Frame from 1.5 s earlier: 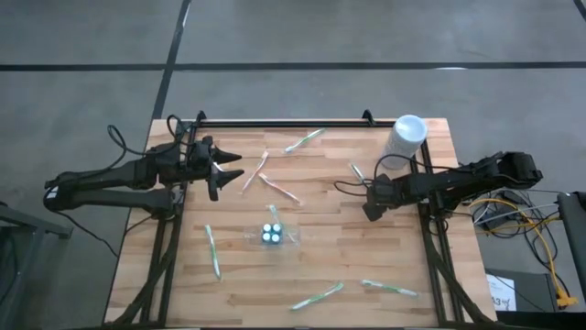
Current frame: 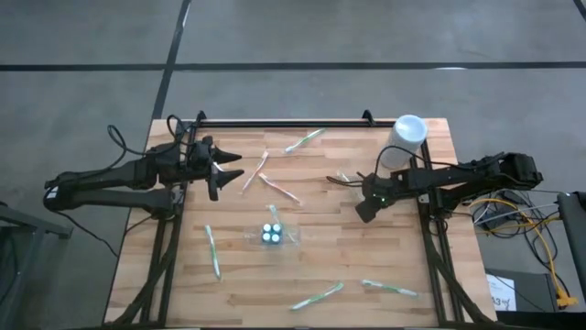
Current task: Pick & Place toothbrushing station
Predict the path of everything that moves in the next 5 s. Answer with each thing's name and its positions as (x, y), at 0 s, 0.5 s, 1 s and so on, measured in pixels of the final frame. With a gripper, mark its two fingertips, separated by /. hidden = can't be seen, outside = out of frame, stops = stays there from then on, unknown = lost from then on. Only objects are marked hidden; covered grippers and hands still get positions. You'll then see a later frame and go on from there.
wrapped green and white toothbrush: (356, 188) (351, 202) (351, 215) (343, 222) (332, 228) (325, 232) (321, 233) (318, 231) (318, 231) (317, 222) (315, 206)
robot's right gripper: (365, 205)/(366, 205) (367, 221)/(368, 220) (370, 227)/(370, 226) (364, 229)/(365, 228) (348, 232)/(348, 231) (343, 235)/(343, 234) (339, 238)/(339, 236) (336, 235)/(336, 234) (335, 236)/(336, 233) (336, 232)/(336, 229) (333, 219)/(334, 216)

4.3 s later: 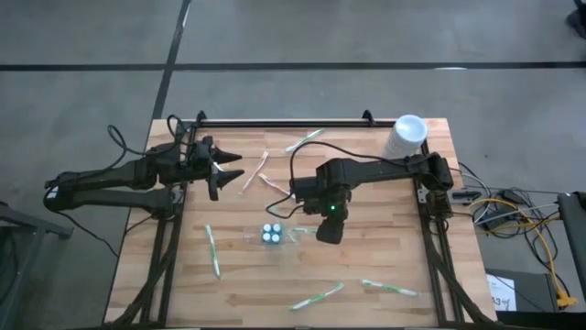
wrapped green and white toothbrush: (318, 231) (317, 208) (312, 202) (316, 200) (310, 202) (305, 202) (301, 205) (299, 207) (298, 202) (298, 197) (300, 193)
robot's left gripper: (241, 157)/(244, 170) (241, 157)/(244, 171) (241, 157)/(244, 171) (241, 157)/(244, 170) (241, 157)/(244, 170) (241, 157)/(244, 171) (241, 157)/(244, 171) (249, 158)/(251, 172) (266, 160)/(268, 176) (284, 164)/(283, 180) (272, 173)/(272, 188)
robot's right gripper: (335, 236)/(335, 233) (339, 217)/(339, 214) (336, 213)/(336, 211) (337, 214)/(338, 212) (334, 217)/(334, 216) (328, 215)/(328, 214) (323, 219)/(323, 218) (322, 220)/(322, 219) (321, 217)/(321, 216) (319, 211)/(319, 210) (324, 205)/(324, 204)

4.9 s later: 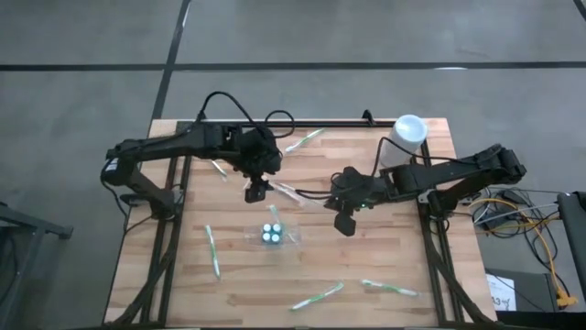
robot's left gripper: (272, 173)/(272, 188) (272, 173)/(272, 188) (277, 171)/(277, 186) (274, 177)/(274, 189) (279, 177)/(279, 185) (288, 190)/(287, 198) (286, 186)/(285, 194) (282, 188)/(282, 189) stops
robot's right gripper: (325, 206)/(325, 204) (322, 201)/(323, 200) (322, 201)/(322, 200) (322, 201)/(322, 200) (322, 201)/(322, 200) (321, 201)/(322, 200) (322, 200)/(322, 199) (321, 200)/(322, 199) (321, 204)/(321, 203) (320, 200)/(320, 198) (319, 199)/(320, 191)

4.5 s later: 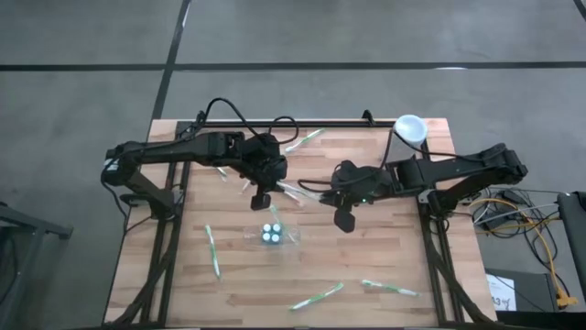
wrapped green and white toothbrush: (299, 191) (303, 187) (308, 184) (309, 175) (306, 182) (306, 207) stops
robot's left gripper: (283, 189)/(283, 189) (285, 189)/(285, 189) (288, 187)/(288, 188) (294, 175)/(294, 176) (294, 163)/(294, 163) (294, 163)/(294, 163) (293, 162)/(293, 166) (291, 163)/(291, 172) (286, 163)/(288, 175) (276, 166)/(276, 179) (268, 176)/(267, 187)
robot's right gripper: (320, 200)/(320, 198) (319, 199)/(320, 191) (318, 195)/(319, 186) (325, 186)/(326, 176) (334, 176)/(334, 168) (340, 183)/(341, 177) (342, 179)/(343, 174) (343, 171)/(345, 166) (346, 172)/(348, 168) (344, 177)/(346, 173) (348, 164)/(350, 159)

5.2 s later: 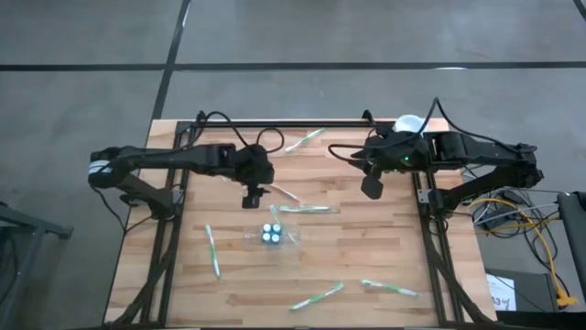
robot's left gripper: (271, 179)/(269, 190) (270, 175)/(268, 186) (269, 172)/(268, 182) (264, 171)/(264, 181) (264, 181)/(264, 191) (268, 183)/(267, 193) (274, 191)/(272, 200) (278, 202)/(275, 211) (282, 201)/(279, 210) (285, 206)/(283, 215) (287, 207)/(285, 214)

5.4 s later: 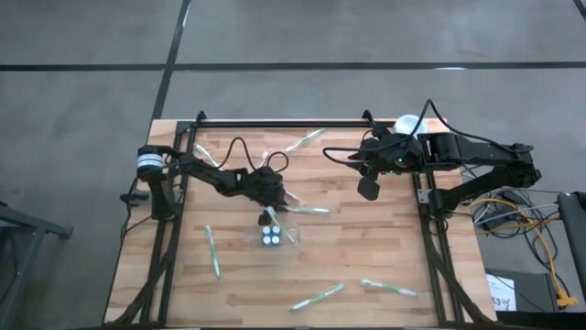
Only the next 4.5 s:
wrapped green and white toothbrush: (305, 210) (292, 198) (280, 185) (269, 179) (260, 182) (257, 187) (260, 195) (263, 202) (265, 212) (267, 221)
robot's left gripper: (286, 208)/(286, 211) (277, 199)/(276, 201) (265, 185)/(265, 187) (250, 171)/(250, 173) (237, 174)/(237, 176) (238, 179)/(237, 181) (243, 183)/(242, 185) (243, 195)/(243, 197) (246, 208)/(246, 211) (248, 217)/(248, 219)

